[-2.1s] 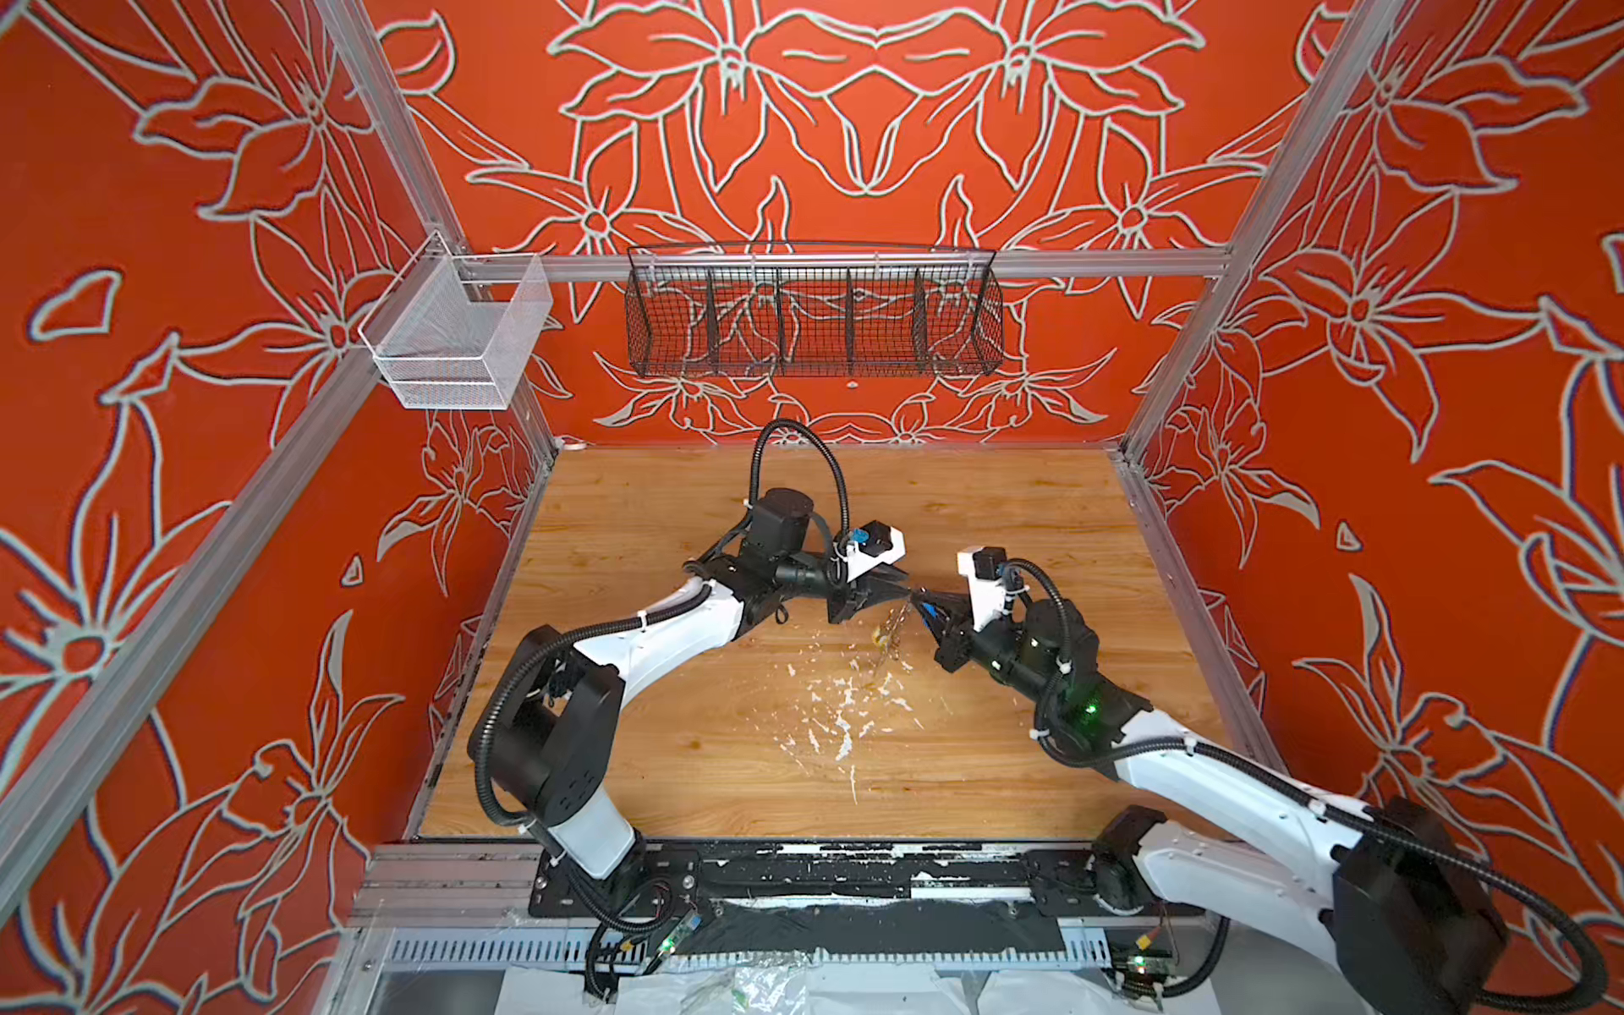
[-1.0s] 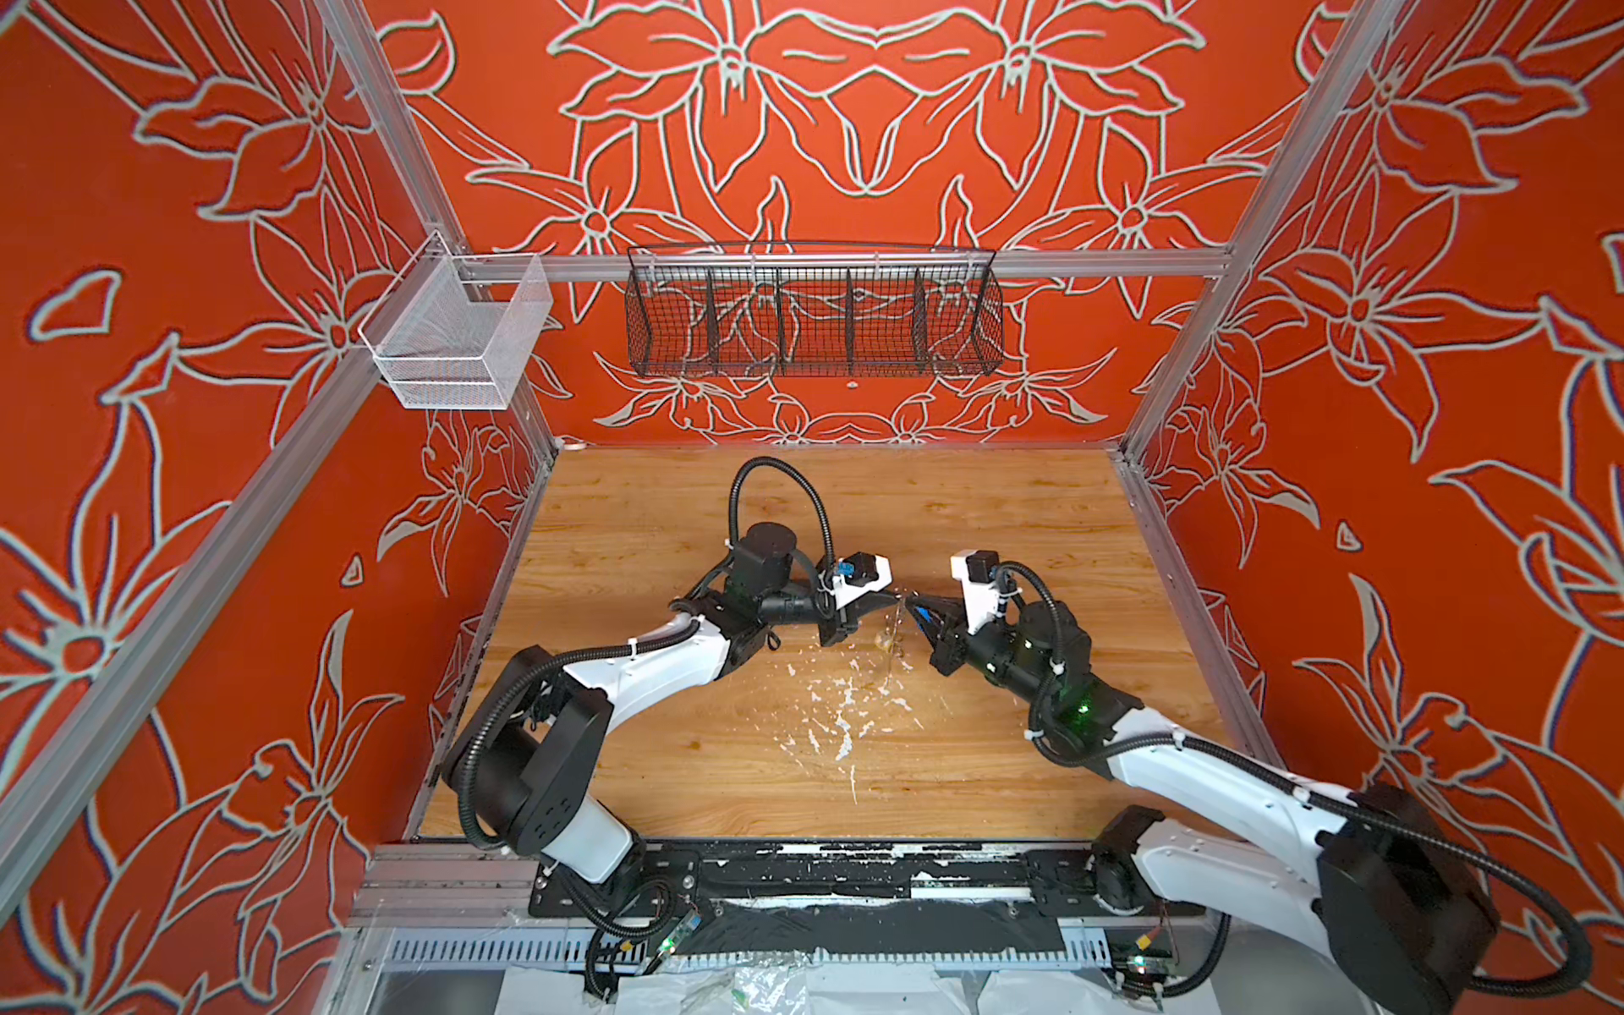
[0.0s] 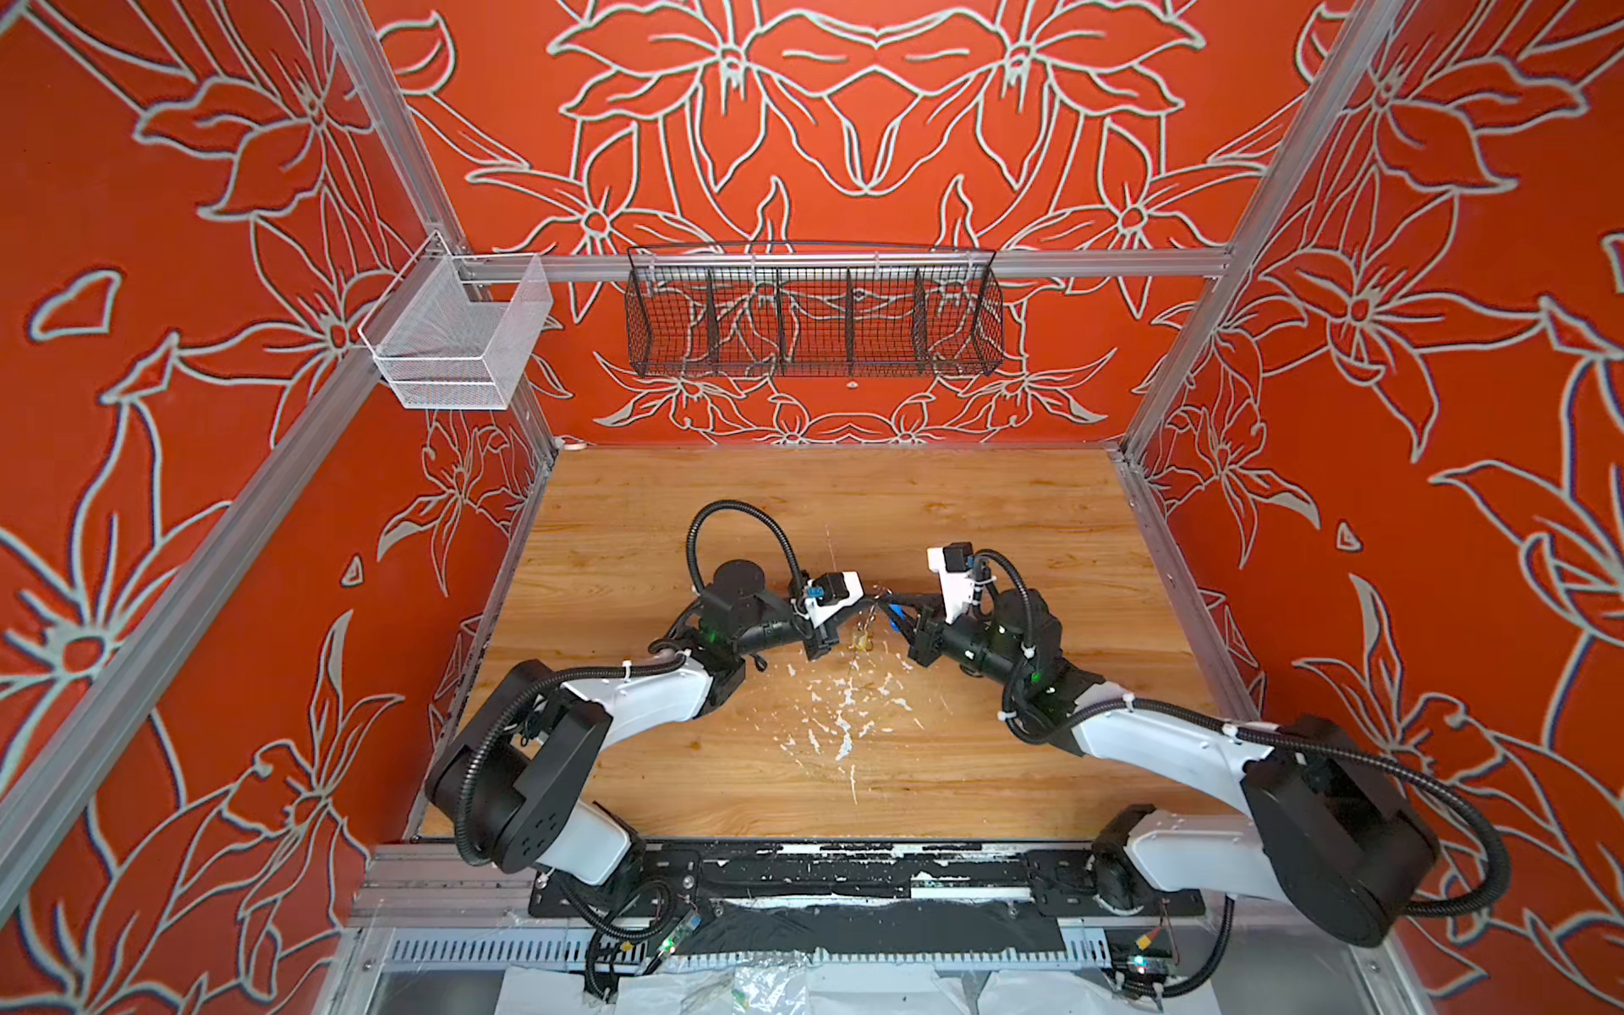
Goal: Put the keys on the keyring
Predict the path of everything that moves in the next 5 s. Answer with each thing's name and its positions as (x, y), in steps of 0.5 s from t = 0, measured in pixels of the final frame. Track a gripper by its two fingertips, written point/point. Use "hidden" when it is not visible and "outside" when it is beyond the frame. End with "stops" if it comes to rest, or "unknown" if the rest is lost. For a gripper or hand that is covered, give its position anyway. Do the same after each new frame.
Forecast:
large flat metal keyring: (863, 632) (871, 637) (874, 641) (868, 634) (867, 624) (873, 634) (876, 635) (878, 639) (883, 635) (889, 630) (895, 625)
left gripper: (875, 601)/(875, 594) (882, 599)/(882, 594) (884, 596)/(884, 591) (881, 589)/(881, 583) (879, 582)/(879, 575) (883, 587)/(883, 582) (886, 592)/(886, 584) (888, 594)/(888, 588) (867, 575)/(860, 568) (839, 551)/(826, 542) (812, 527)/(791, 515)

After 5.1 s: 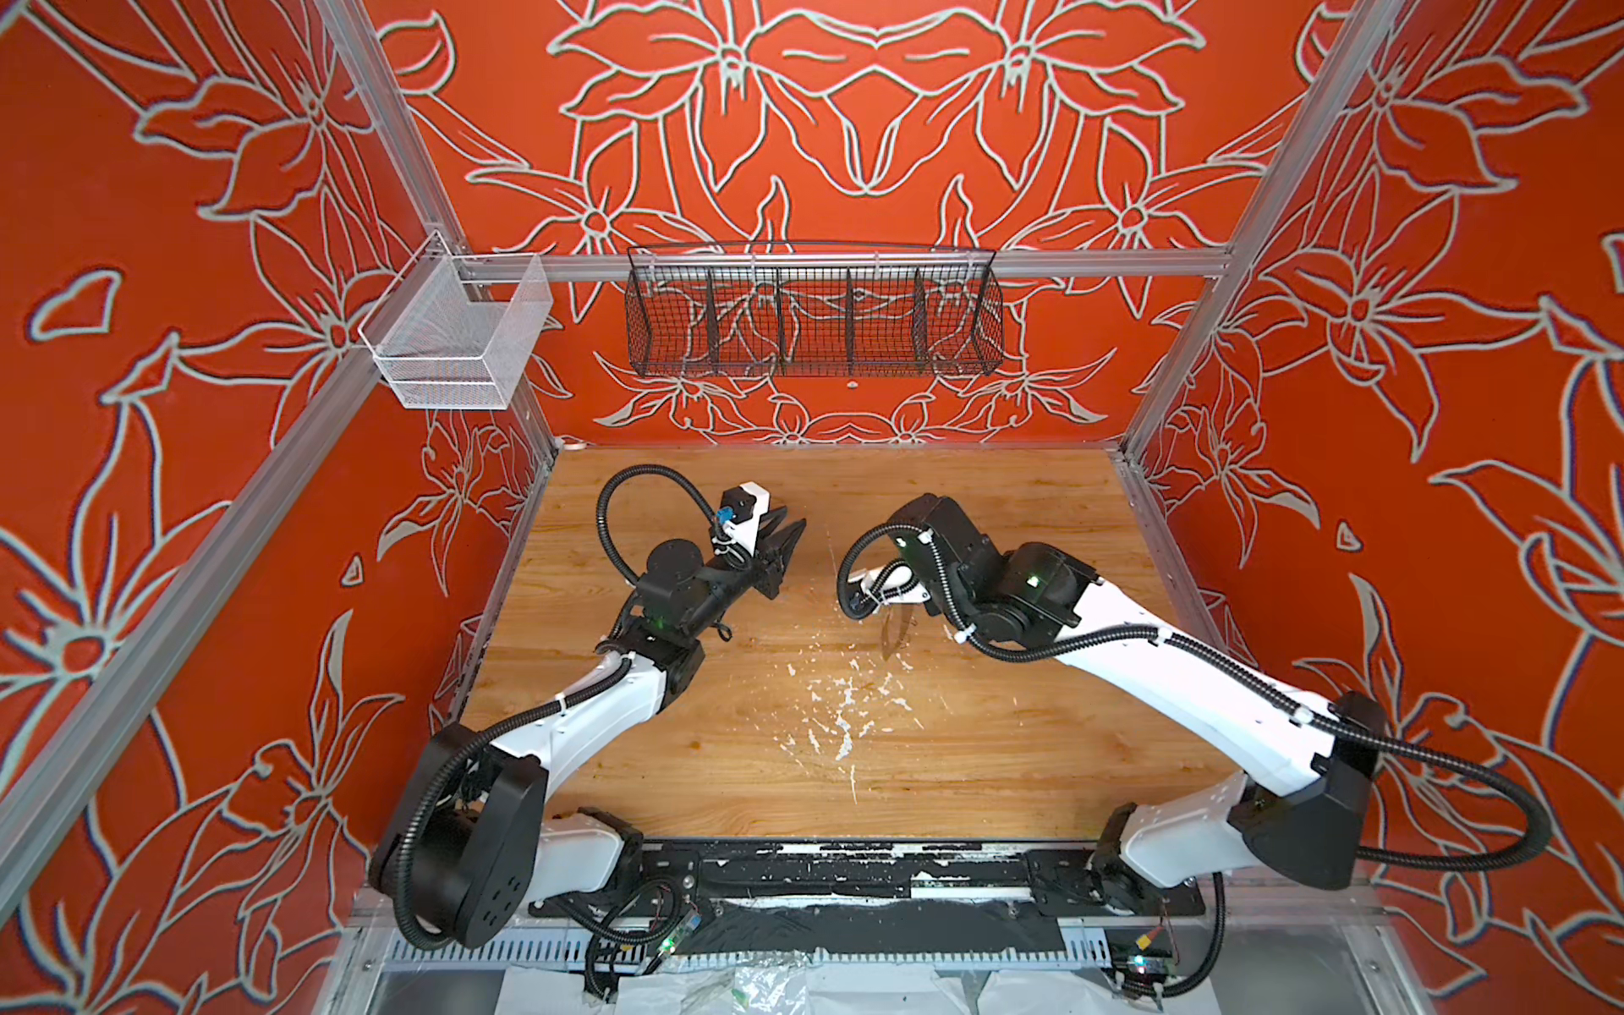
large flat metal keyring: (896, 624) (873, 604) (851, 584) (817, 581) (831, 578) (845, 575) (851, 575) (856, 584) (850, 587) (808, 580) (802, 576)
right gripper: (893, 601)/(903, 596) (869, 586)/(880, 580) (846, 570)/(856, 563) (812, 556)/(822, 548) (834, 570)/(842, 560) (864, 573)/(870, 563) (885, 575)/(890, 565) (896, 584)/(901, 574) (893, 589)/(898, 579) (849, 578)/(854, 567) (845, 573)/(851, 562)

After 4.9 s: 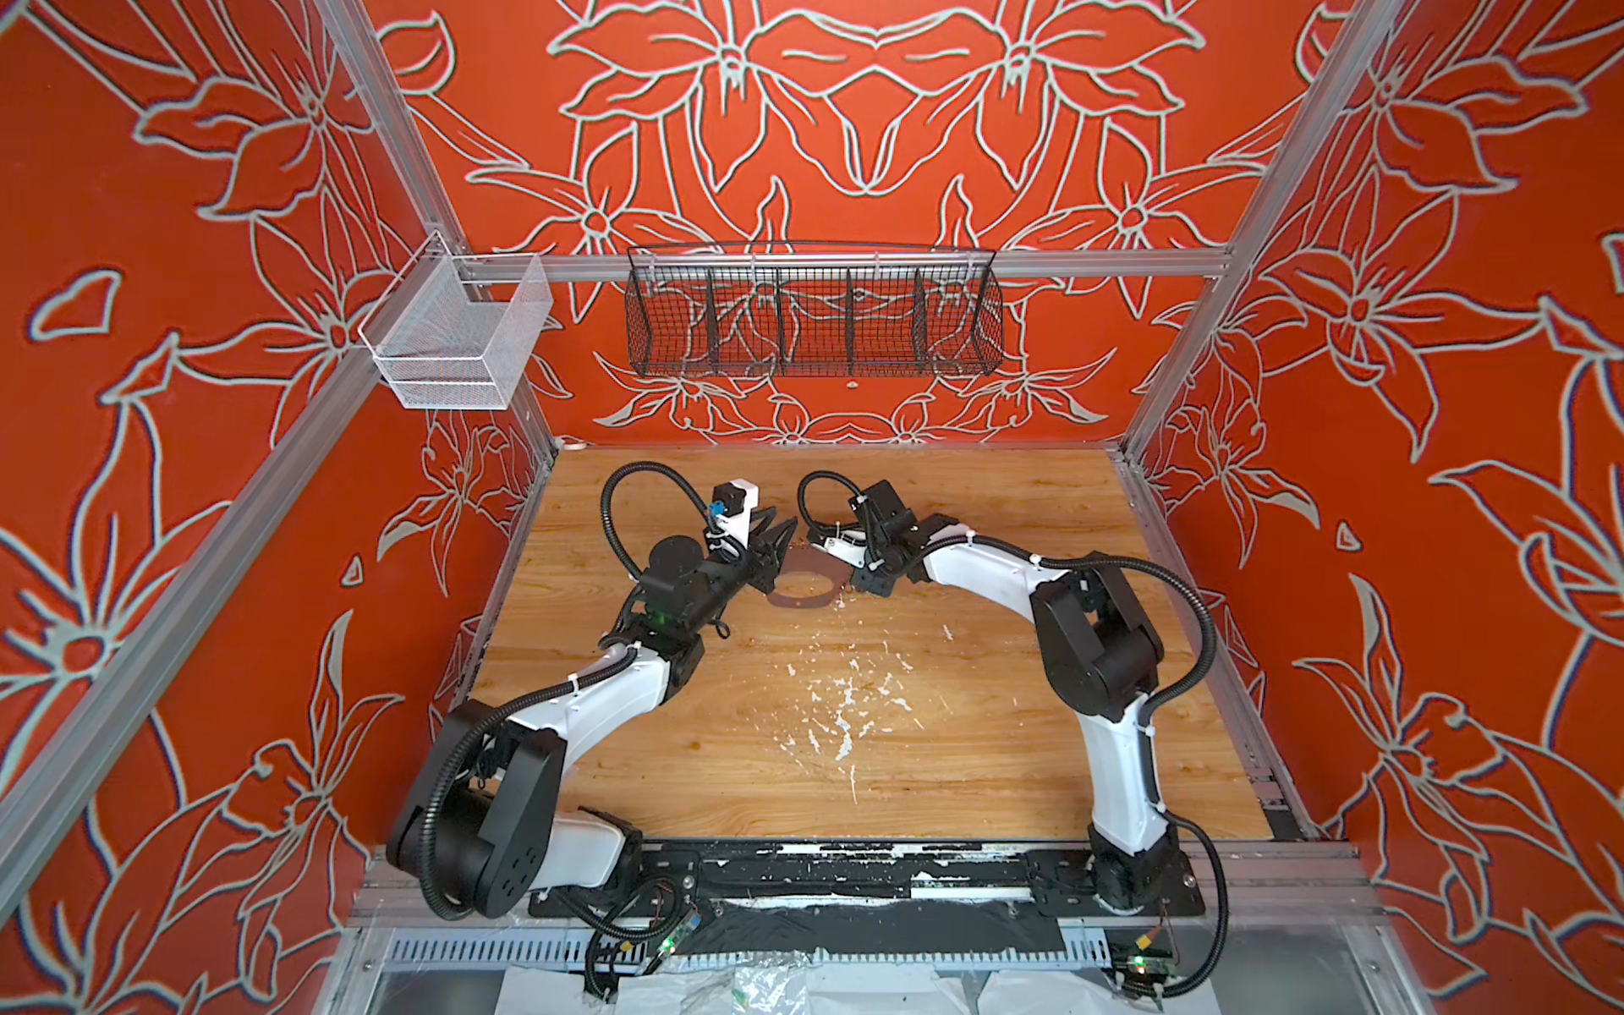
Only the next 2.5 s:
left gripper: (797, 518)/(774, 507) (789, 507)/(764, 497) (731, 555)/(710, 547) (690, 590)/(667, 582) (687, 600)/(664, 594) (688, 606)/(665, 601)
right gripper: (845, 573)/(850, 563) (845, 573)/(855, 556) (1009, 598)/(1010, 574) (1021, 622)/(1023, 597) stops

